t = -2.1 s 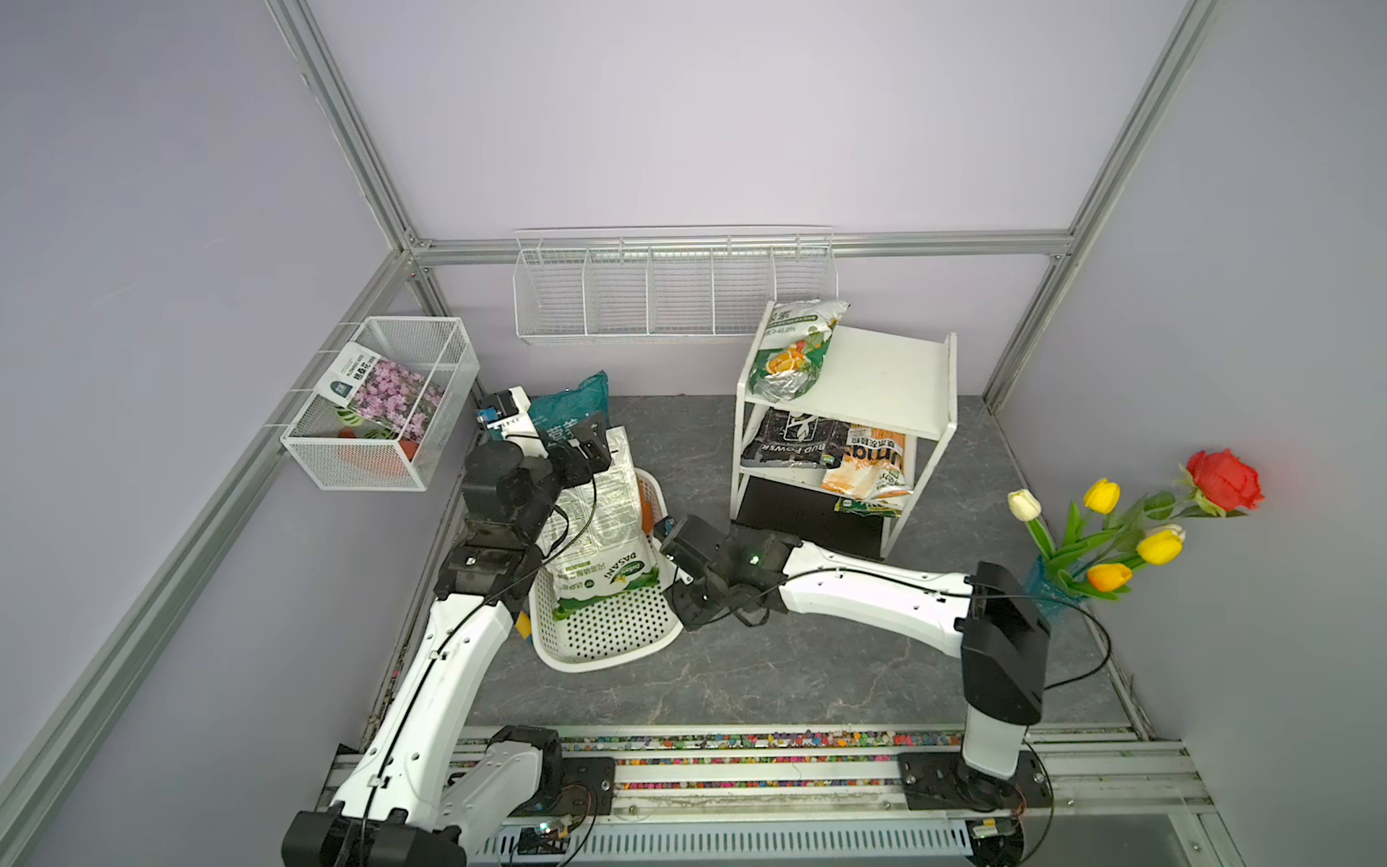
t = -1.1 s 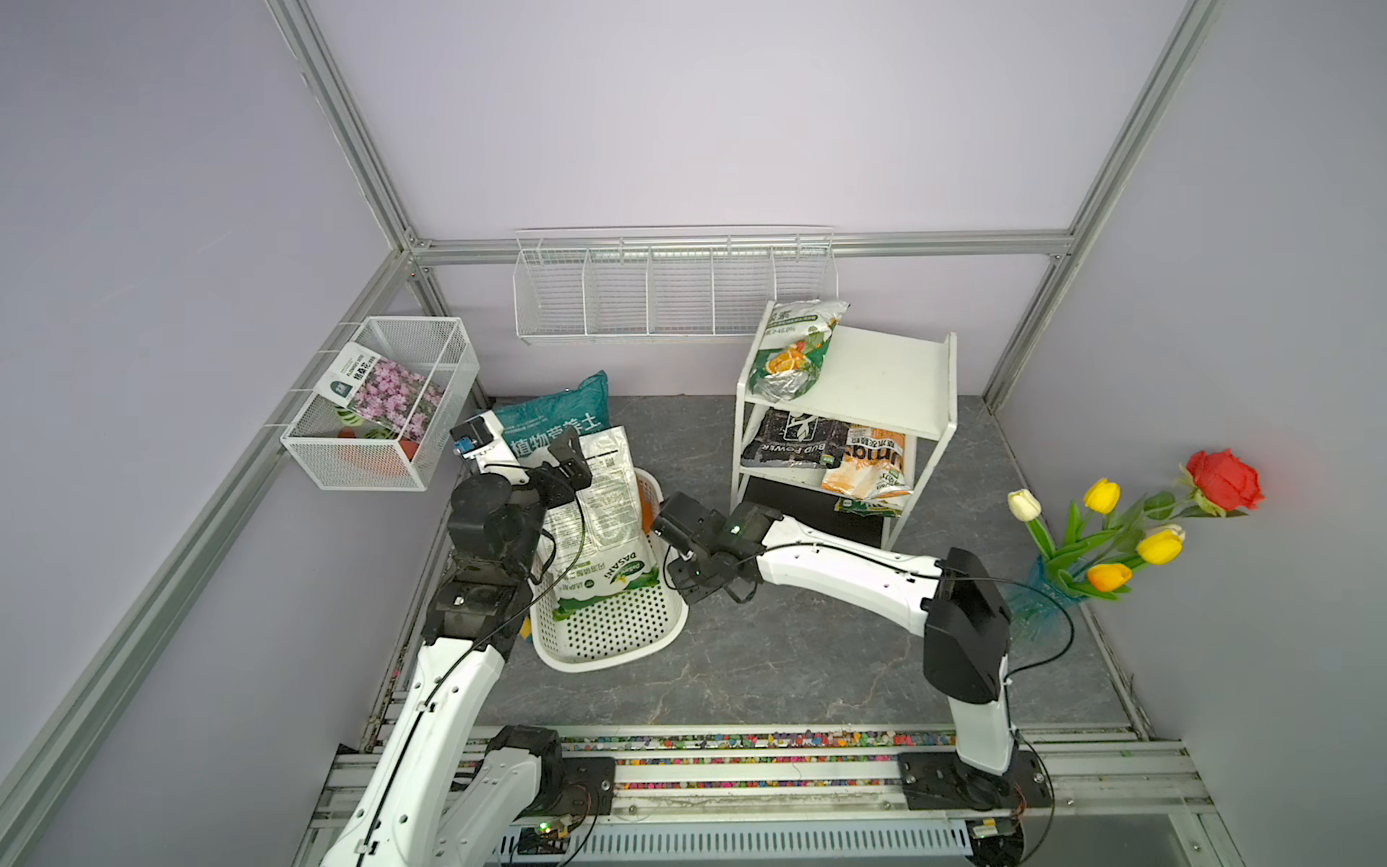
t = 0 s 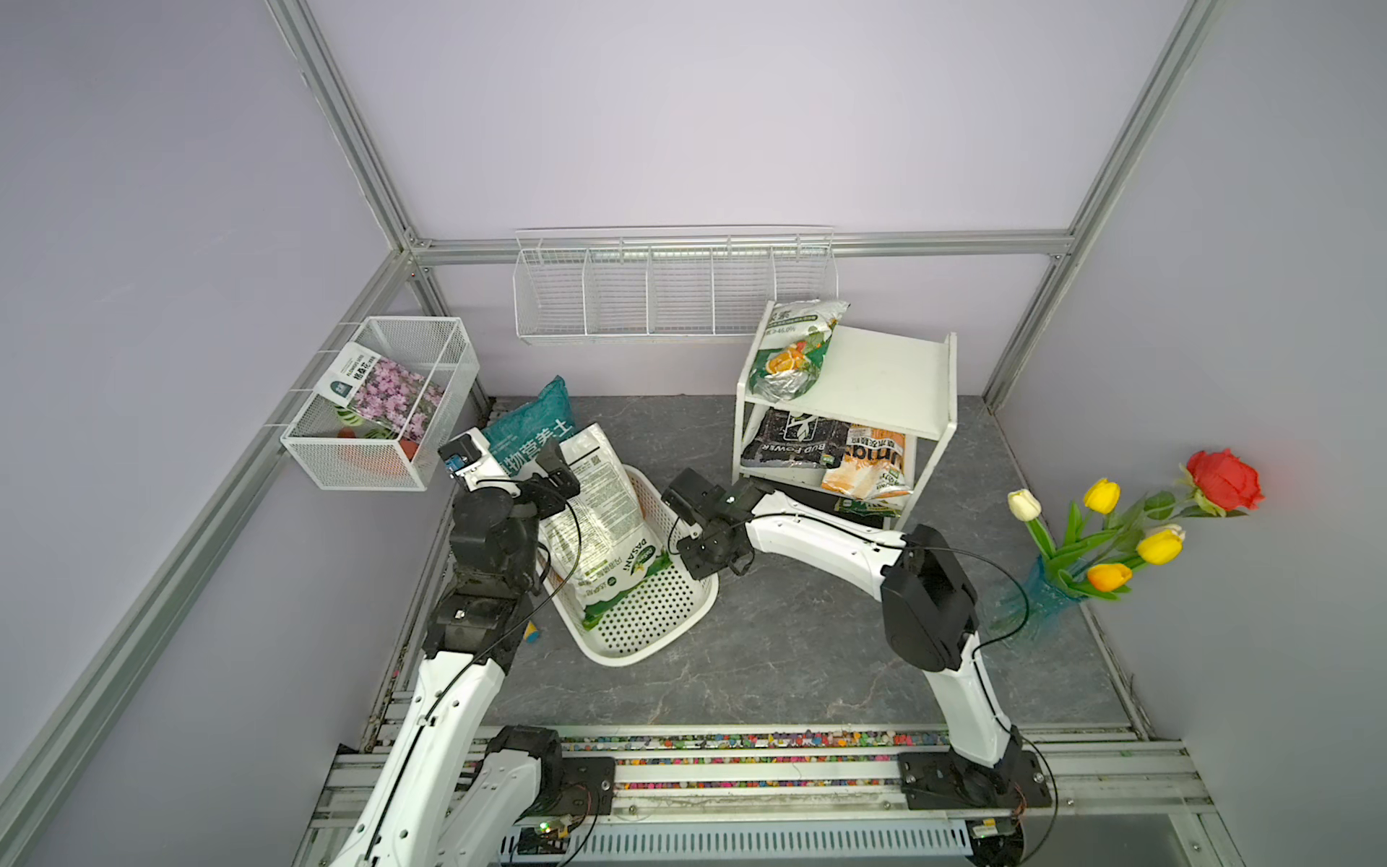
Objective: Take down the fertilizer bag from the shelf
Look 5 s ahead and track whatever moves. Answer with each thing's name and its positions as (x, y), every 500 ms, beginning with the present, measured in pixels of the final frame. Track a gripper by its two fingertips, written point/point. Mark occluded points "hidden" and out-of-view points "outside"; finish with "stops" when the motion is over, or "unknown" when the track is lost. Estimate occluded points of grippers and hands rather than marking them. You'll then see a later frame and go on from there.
green and white fertilizer bag: (793, 349) (793, 349) (793, 349) (793, 349) (801, 352) (822, 373) (832, 408) (817, 425) (785, 435) (759, 432) (675, 449)
robot's left gripper: (494, 468)/(554, 441) (540, 456)/(596, 438) (573, 446)/(621, 433) (571, 452)/(619, 438) (566, 453)/(615, 440) (600, 432)/(637, 414) (722, 426)/(723, 389) (746, 408)/(734, 367) (751, 396)/(749, 391) (725, 393)/(725, 390) (661, 401)/(665, 400)
robot's right gripper: (698, 557)/(703, 554) (710, 487)/(757, 468) (804, 368)/(858, 372) (779, 356)/(822, 371) (790, 358)/(798, 361) (836, 380)/(842, 380) (863, 420)/(867, 418) (825, 445)/(828, 442) (813, 446)/(816, 442) (801, 461)/(810, 452) (792, 469)/(830, 452)

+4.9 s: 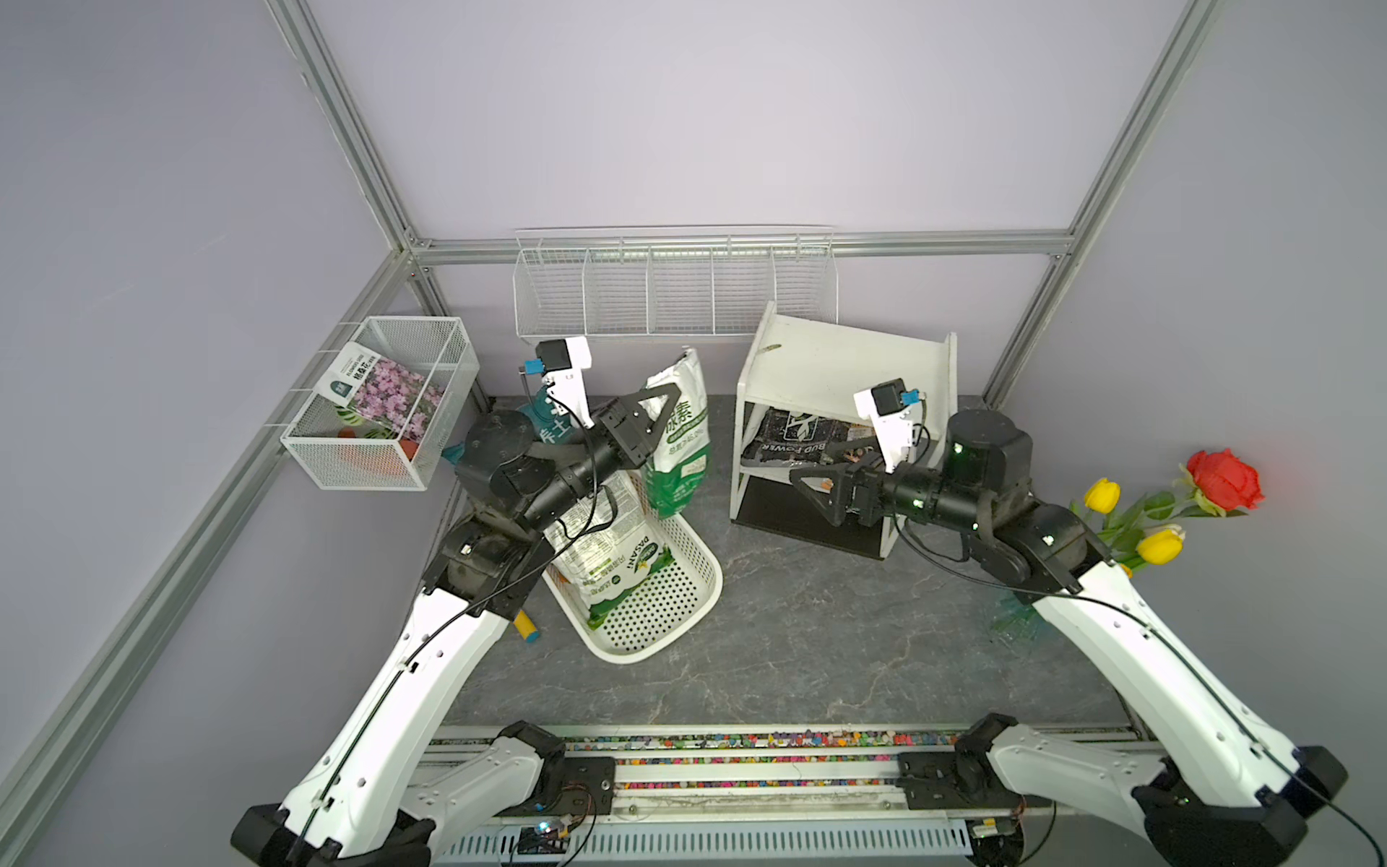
green and white fertilizer bag: (676, 433) (670, 509) (657, 522) (661, 538) stops
robot's left gripper: (674, 391)/(677, 390) (665, 466)/(670, 465) (659, 486)/(664, 485) (654, 493)/(659, 492) (591, 485)/(644, 465) (569, 476)/(620, 451) (583, 481)/(627, 453) (577, 477)/(620, 447) stops
robot's right gripper: (789, 471)/(825, 449) (790, 480)/(826, 464) (791, 491)/(827, 472) (786, 507)/(824, 481) (786, 506)/(824, 474) (760, 505)/(775, 465) (779, 476)/(784, 441) (791, 465)/(796, 434) (786, 452)/(787, 444) (786, 452)/(786, 451) (791, 455)/(791, 455)

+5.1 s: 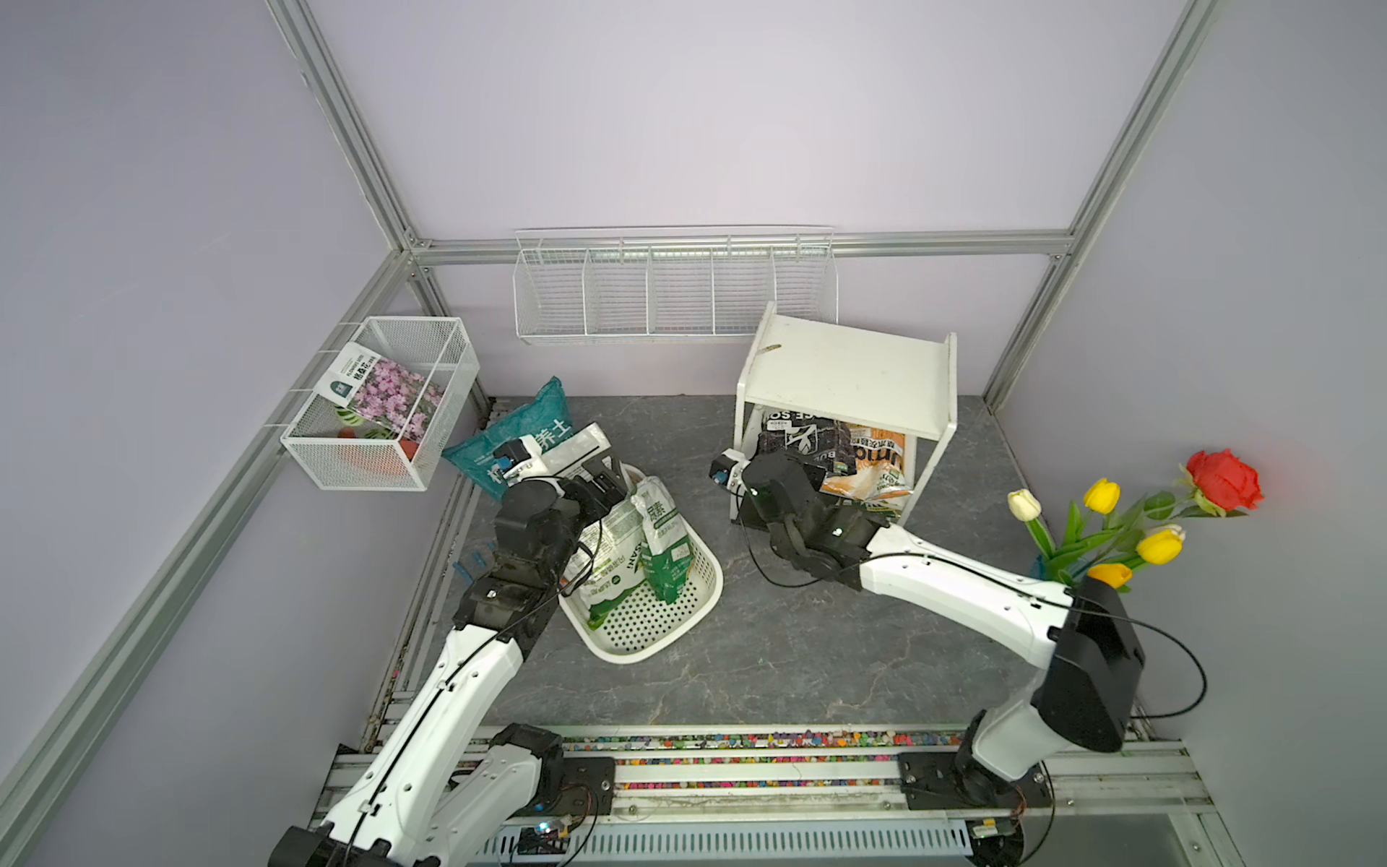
black and white Bud Power bag: (802, 447) (790, 476) (775, 500) (761, 539) (742, 534) (722, 529) (702, 529) (679, 551) (659, 566) (646, 574) (637, 592)
robot's left gripper: (569, 481)/(614, 452) (593, 471)/(642, 456) (672, 436)/(705, 467) (737, 469)/(764, 519) (758, 491)/(773, 514) (765, 498)/(766, 500) (679, 478)/(682, 479) (676, 515)/(678, 516) (630, 533)/(632, 533) (591, 525)/(625, 519) (538, 465)/(593, 442)
robot's right gripper: (793, 451)/(793, 450) (815, 434)/(816, 434) (805, 459)/(806, 459) (781, 495)/(781, 494) (780, 498)/(780, 497) (775, 497)/(785, 486) (768, 485)/(804, 453) (772, 483)/(810, 452) (773, 484)/(812, 453) (785, 488)/(824, 457) (806, 505)/(836, 469)

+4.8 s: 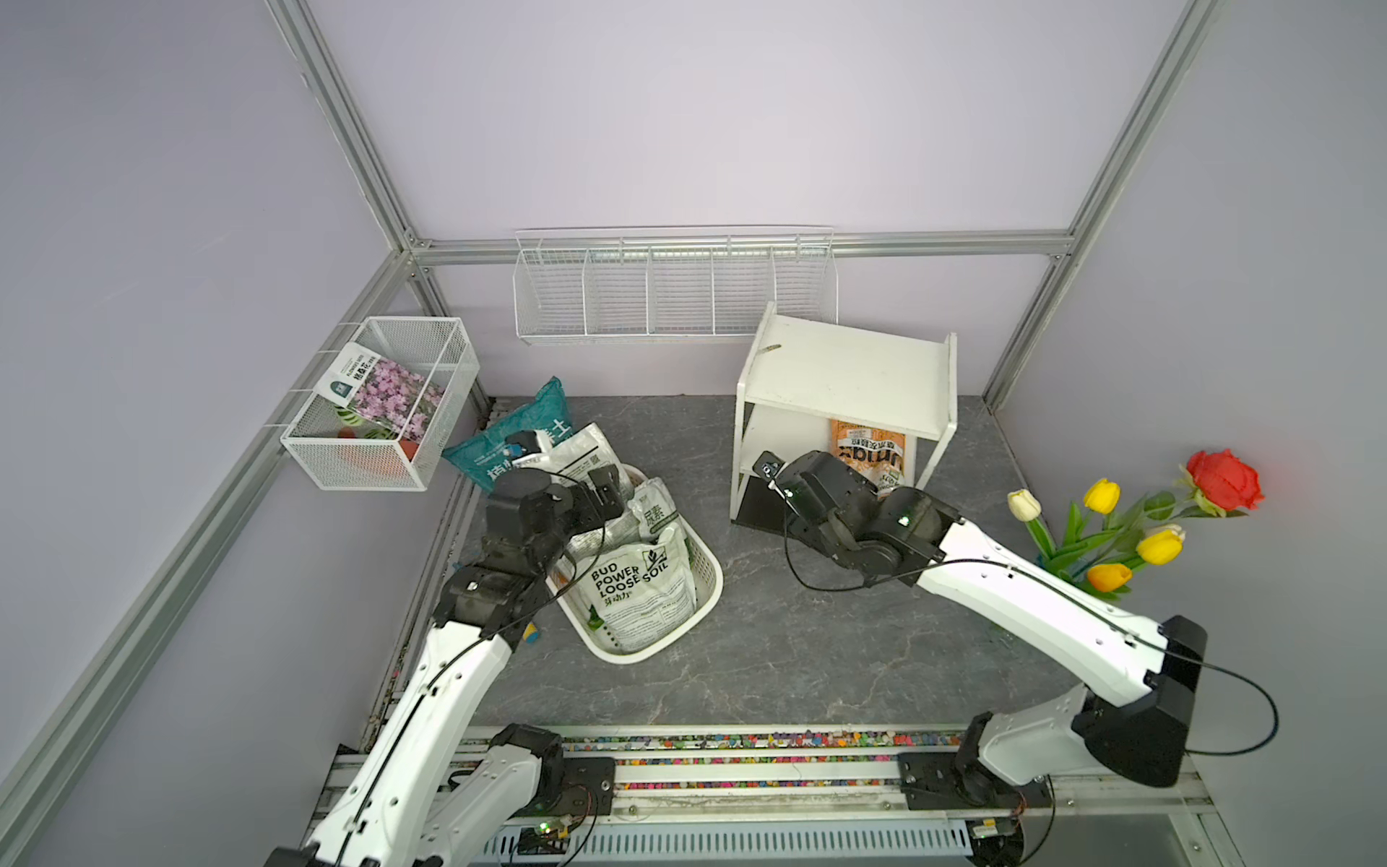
orange and white fertilizer bag: (869, 460) (869, 460) (869, 460) (869, 458) (870, 457) (871, 457) (856, 459) (824, 501) (825, 545) (814, 548) (802, 551)
robot's left gripper: (558, 488)/(615, 469) (565, 463)/(615, 439) (573, 463)/(621, 440) (574, 463)/(622, 439) (576, 464)/(623, 440) (575, 467)/(622, 443) (589, 463)/(638, 449) (693, 454)/(732, 479) (761, 514)/(795, 558) (793, 520)/(806, 539) (808, 538)/(809, 539)
robot's right gripper: (801, 507)/(833, 472) (821, 500)/(847, 464) (819, 498)/(834, 463) (824, 489)/(831, 468) (832, 487)/(842, 466) (842, 475)/(851, 457) (844, 473)/(844, 472) (848, 488)/(848, 487) (829, 515)/(830, 515) (800, 518)/(801, 518) (800, 516)/(800, 516)

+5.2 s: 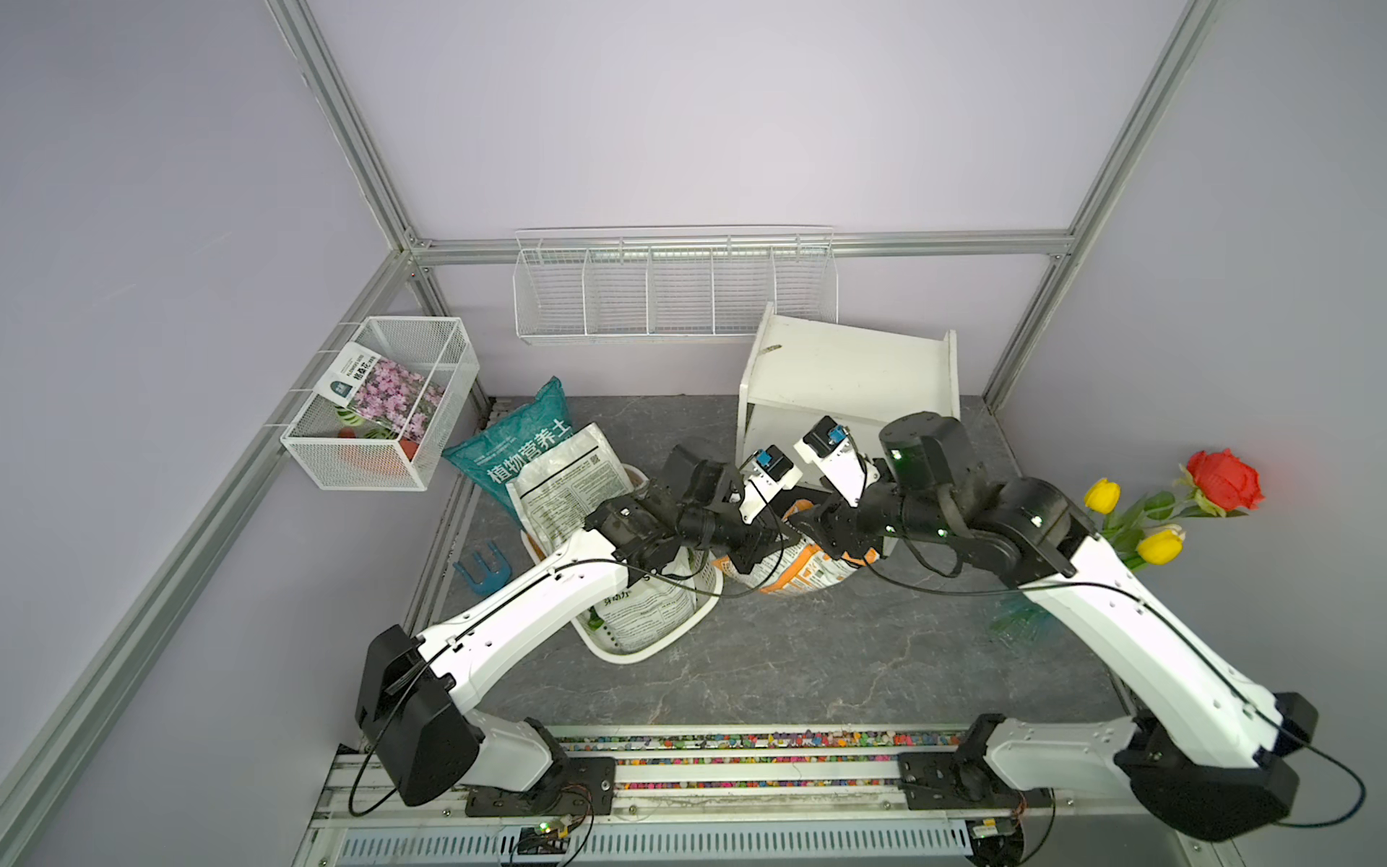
orange and white fertilizer bag: (798, 553) (713, 488) (655, 494) (615, 497) (575, 500) (570, 517) (563, 541) (558, 551) (602, 556) (613, 566) (613, 568)
robot's left gripper: (797, 537)/(799, 539) (696, 475)/(699, 476) (636, 473)/(639, 474) (542, 473)/(545, 473) (554, 491)/(556, 490) (556, 515)/(558, 514) (559, 547)/(560, 545) (555, 560)/(556, 558) (614, 550)/(616, 549) (547, 570)/(586, 531) (570, 590)/(572, 588)
robot's right gripper: (787, 514)/(819, 481) (801, 496)/(854, 456) (803, 493)/(856, 455) (802, 499)/(856, 461) stops

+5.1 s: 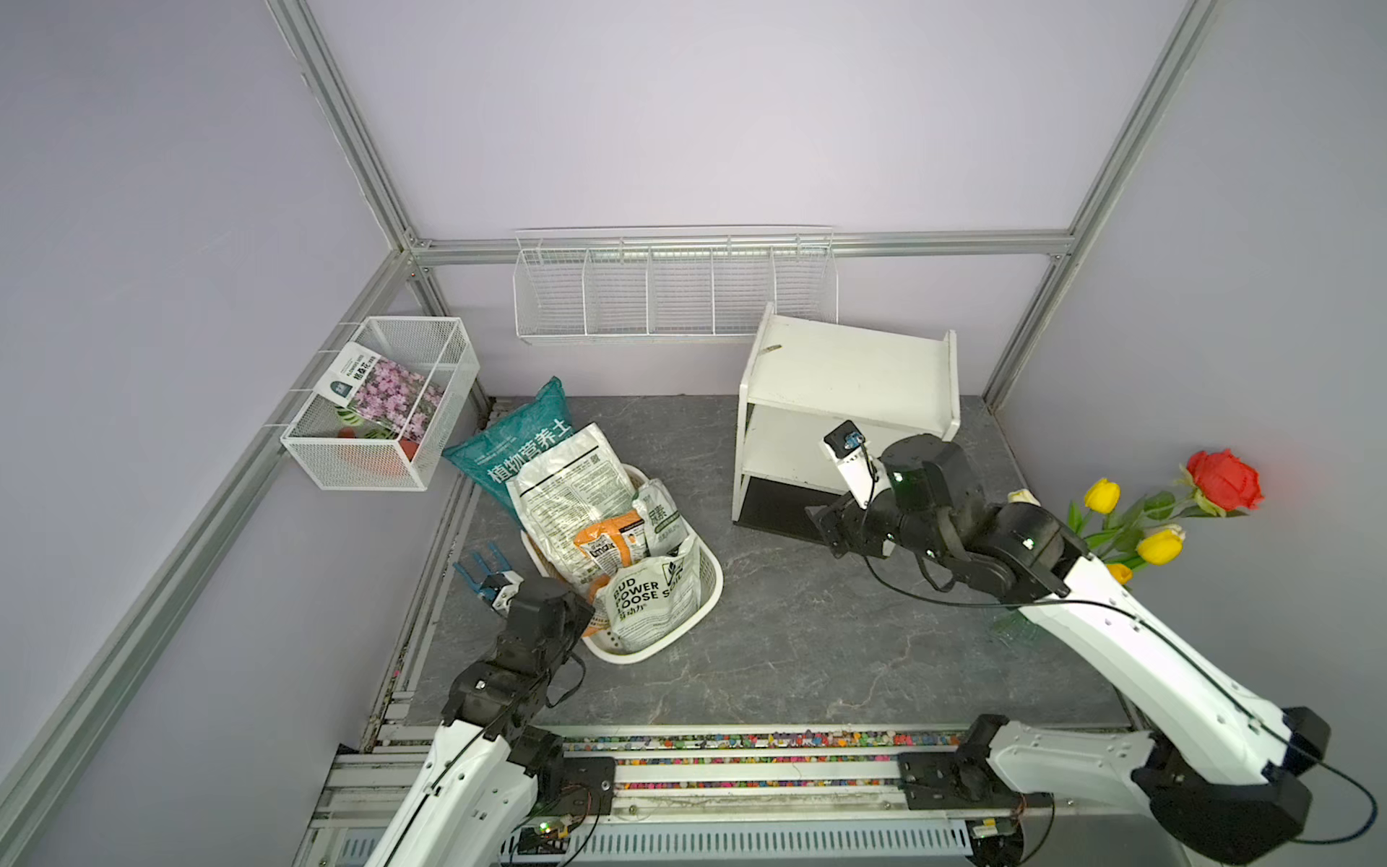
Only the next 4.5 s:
robot's left gripper: (576, 601)/(577, 599) (599, 604)/(600, 602) (597, 608)/(603, 597) (572, 510)/(590, 490) (606, 490)/(626, 474) (599, 494)/(618, 477) stops
robot's right gripper: (806, 505)/(859, 468) (807, 504)/(861, 468) (811, 500)/(867, 465) (812, 542)/(848, 510) (837, 561)/(851, 529) (844, 539)/(850, 517) (852, 530)/(858, 509) (852, 520)/(855, 510) (850, 512)/(850, 512) (843, 531)/(846, 523)

